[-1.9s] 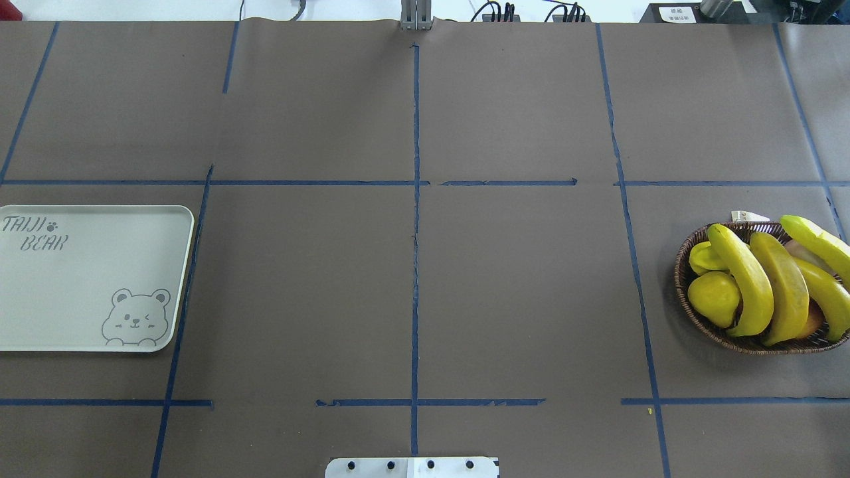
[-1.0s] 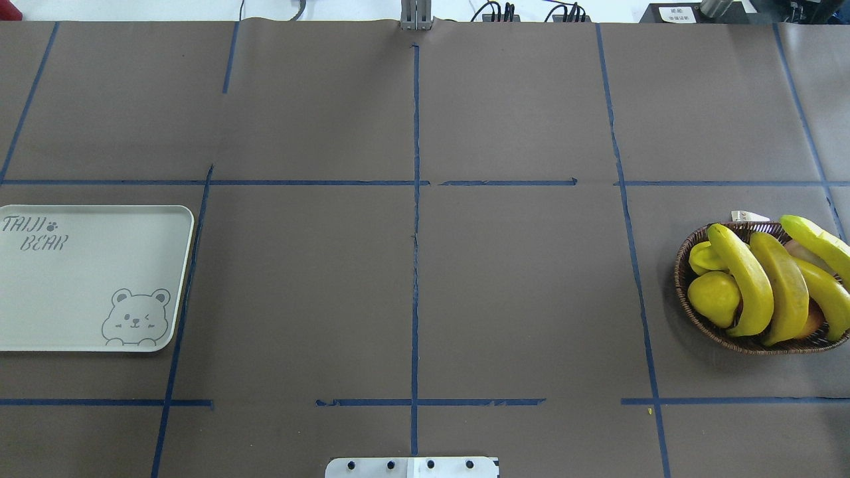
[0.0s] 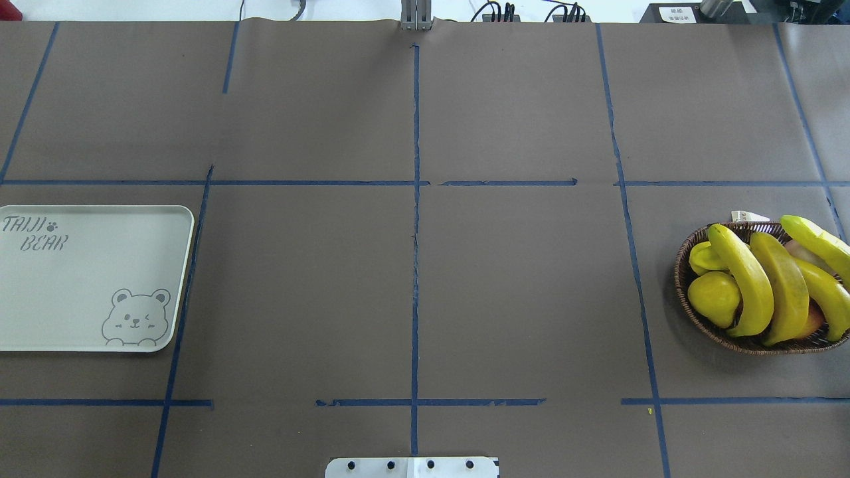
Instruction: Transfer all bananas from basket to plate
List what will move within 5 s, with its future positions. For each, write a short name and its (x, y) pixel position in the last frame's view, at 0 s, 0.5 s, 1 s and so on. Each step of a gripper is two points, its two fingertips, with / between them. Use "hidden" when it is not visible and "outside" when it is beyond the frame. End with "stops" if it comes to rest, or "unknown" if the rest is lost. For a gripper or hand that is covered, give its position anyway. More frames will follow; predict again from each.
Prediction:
bright yellow banana: (823, 248) (823, 248) (824, 247) (827, 241) (832, 228) (839, 206) (844, 164) (780, 155) (706, 149) (623, 170) (550, 191)
robot's left gripper: outside outside outside outside outside outside outside outside outside outside (74, 154)/(116, 155)
robot's right gripper: outside (841, 276)/outside (835, 285)/outside (837, 284)/(847, 274) (845, 276)/outside outside outside (823, 172)/(840, 167) (699, 173)/(717, 170) (594, 192)/(612, 190) (515, 215)/(534, 214)

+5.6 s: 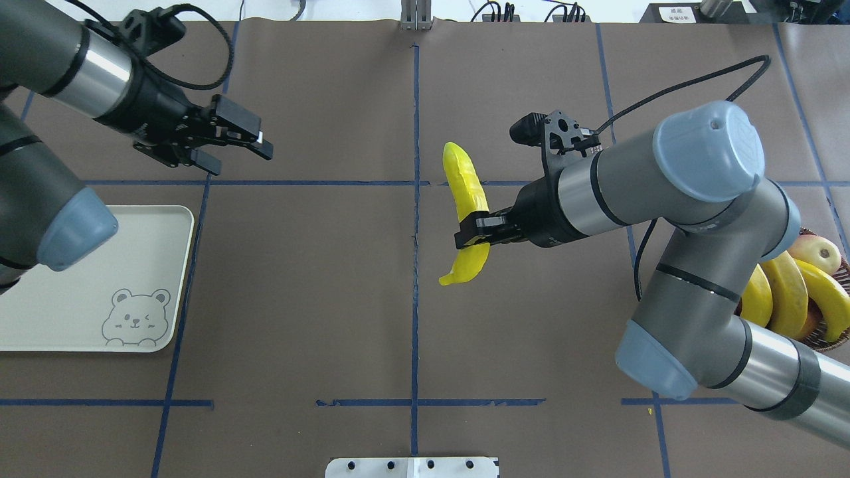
bright yellow banana: (469, 214) (419, 228) (402, 234) (400, 236) (400, 236) (400, 236) (397, 238) (383, 239) (338, 236) (230, 229) (128, 246)
robot's left gripper: (221, 169)/(269, 155) (290, 182)/(340, 161) (343, 200)/(396, 175) (373, 212)/(418, 190) (384, 218)/(420, 201) (391, 221)/(420, 207) (396, 219)/(414, 210) (379, 220)/(397, 212) (302, 209)/(319, 200) (185, 208)/(200, 197) (57, 231)/(77, 223)
robot's right gripper: (457, 242)/(477, 241) (404, 260)/(424, 260) (386, 267)/(407, 266) (384, 267)/(405, 267) (383, 266)/(404, 267) (383, 267)/(405, 267) (378, 265)/(411, 268) (375, 258)/(429, 263) (398, 254)/(452, 260) (445, 245)/(501, 252) (510, 235)/(568, 232)

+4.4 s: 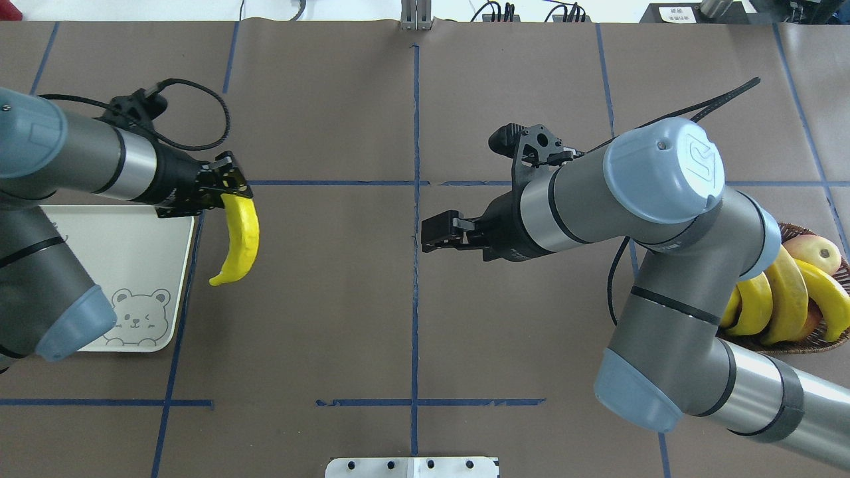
bright yellow banana: (239, 228) (142, 242) (13, 276) (9, 274) stops
robot's left gripper: (196, 207)/(212, 197) (68, 228)/(88, 219) (7, 255)/(28, 248) outside/(13, 249) outside/(7, 232) outside/(16, 216) stops
robot's right gripper: (440, 245)/(496, 252) (503, 237)/(560, 234) (568, 223)/(624, 215) (588, 223)/(644, 214) (613, 226)/(669, 217) (699, 256)/(752, 238) (755, 288)/(801, 266) (813, 301)/(849, 273) (827, 306)/outside (823, 310)/outside (815, 316)/(837, 297)

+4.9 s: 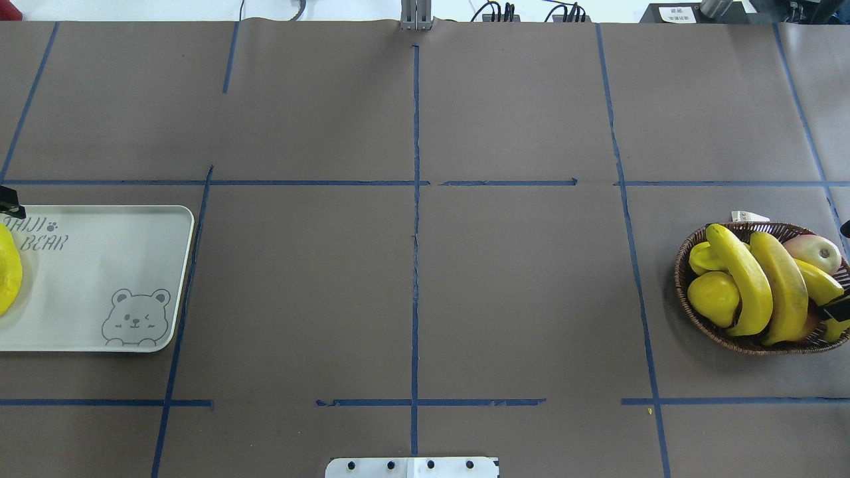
curved golden banana: (825, 292) (824, 289) (823, 283) (819, 249) (806, 213) (763, 171) (677, 157) (580, 170) (496, 196) (423, 221) (406, 225)
robot's left gripper: outside/(20, 215) outside/(20, 216) outside/(20, 216) outside/(20, 216) outside/(28, 209) (27, 196)/(72, 187) (116, 175)/(152, 159) (190, 159)/(226, 127) (259, 162)/(295, 122) (327, 177)/(360, 128) (378, 212)/(413, 164)
robot's right gripper: (816, 315)/(841, 295) (817, 313)/(830, 302) (822, 308)/(836, 296) (835, 284)/outside (820, 250)/(836, 240) (771, 204)/(789, 196) (686, 185)/(704, 181) (572, 197)/(591, 197) (475, 235)/(496, 236) (407, 257)/(430, 258) (390, 260)/(413, 261)

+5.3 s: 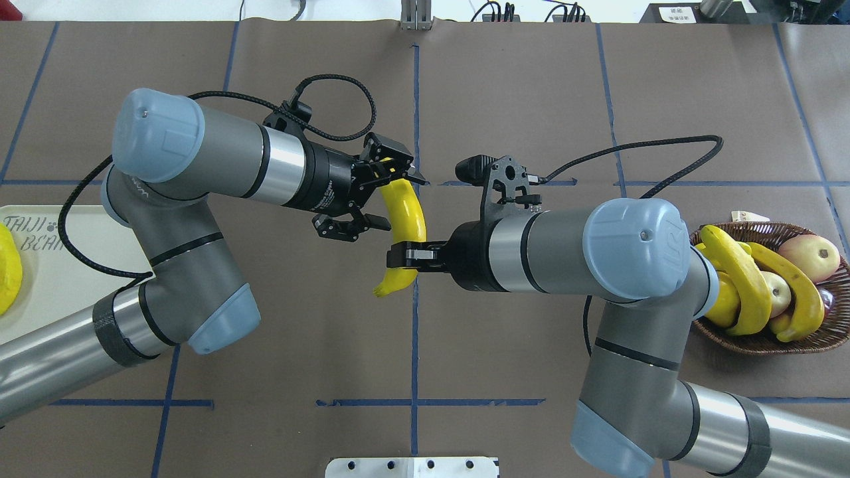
curved golden banana: (404, 226) (403, 227) (403, 229) (348, 226) (277, 220) (195, 225) (97, 253) (57, 263) (40, 260) stops
robot's left gripper: (388, 225)/(422, 179) (399, 221)/(422, 191) (403, 218)/(418, 198) (383, 217)/(398, 198) (305, 196)/(319, 179) (193, 206)/(208, 192) (94, 236)/(111, 223) (30, 245)/(49, 233) (4, 241)/(34, 225) outside/(32, 195) outside/(34, 191)
robot's right gripper: (388, 259)/(411, 261) (387, 259)/(409, 260) (380, 253)/(416, 256) (380, 242)/(434, 248) (429, 222)/(481, 232) (512, 213)/(561, 219) (609, 213)/(658, 208) (654, 221)/(703, 209) (666, 217)/(717, 205) (716, 234)/(766, 216) (755, 257)/(804, 237)

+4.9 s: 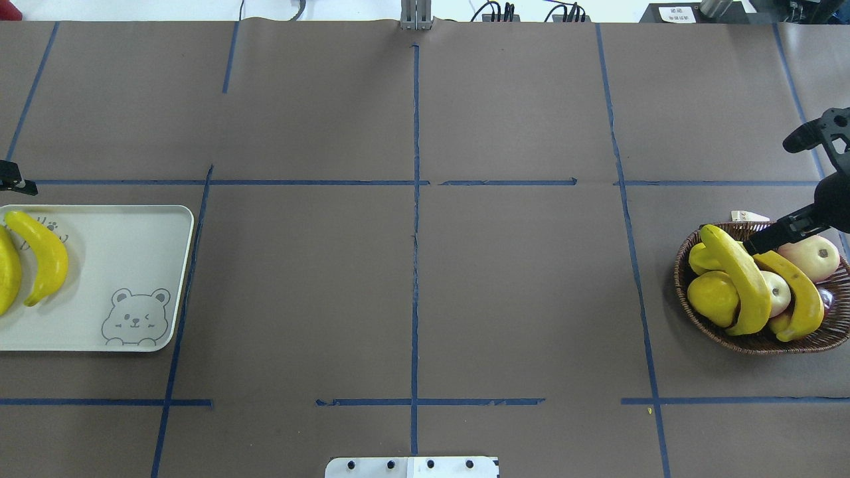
long dark-tipped banana: (742, 278) (742, 278) (742, 278) (742, 278) (740, 278) (745, 272) (728, 257) (674, 234) (620, 211) (541, 220) (461, 231)
robot's left gripper: outside/(34, 191) outside/(35, 191) outside/(35, 191) outside/(35, 192) outside/(34, 192) outside/(34, 192) outside/(37, 191) (40, 200)/(83, 181) (118, 180)/(158, 163) (211, 178)/(249, 151) (293, 185)/(333, 150)
robot's right gripper: (753, 255)/(801, 234) (746, 270)/(793, 253) (729, 296)/(775, 280) (726, 311)/(767, 296) (729, 312)/(761, 300) (740, 308)/(758, 301) (754, 285)/(773, 280) (714, 253)/(732, 248) (613, 242)/(631, 240) (504, 258)/(523, 258) (415, 270)/(436, 272)

